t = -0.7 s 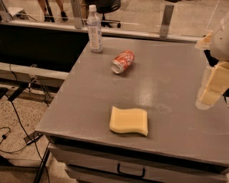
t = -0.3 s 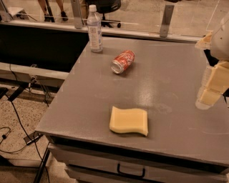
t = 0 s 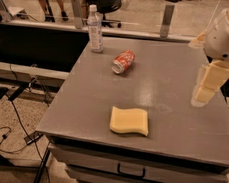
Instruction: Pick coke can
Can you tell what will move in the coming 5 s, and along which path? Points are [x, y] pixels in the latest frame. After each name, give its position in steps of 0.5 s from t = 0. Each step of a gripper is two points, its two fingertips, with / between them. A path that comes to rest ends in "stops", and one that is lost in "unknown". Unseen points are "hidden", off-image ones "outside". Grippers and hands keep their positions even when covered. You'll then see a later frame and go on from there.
robot gripper: [189, 45]/[195, 105] [155, 43]/[170, 95] [123, 41]/[147, 89] [103, 39]/[132, 86] [102, 39]/[132, 84] [93, 36]/[121, 78] [82, 34]/[111, 72] [77, 31]/[106, 68] [84, 30]/[116, 64] [95, 31]/[129, 61] [103, 33]/[138, 63]

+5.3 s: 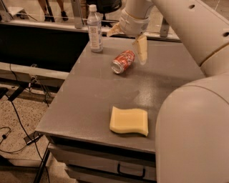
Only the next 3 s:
red coke can: [123, 62] [123, 62] [123, 62] [122, 61] [120, 60] [120, 55] [121, 50]
robot gripper: [107, 35]/[143, 64] [109, 44]/[142, 69] [109, 54]/[137, 74] [111, 59]/[127, 71] [109, 58]/[123, 70] [110, 53]/[124, 66] [111, 48]/[125, 63]

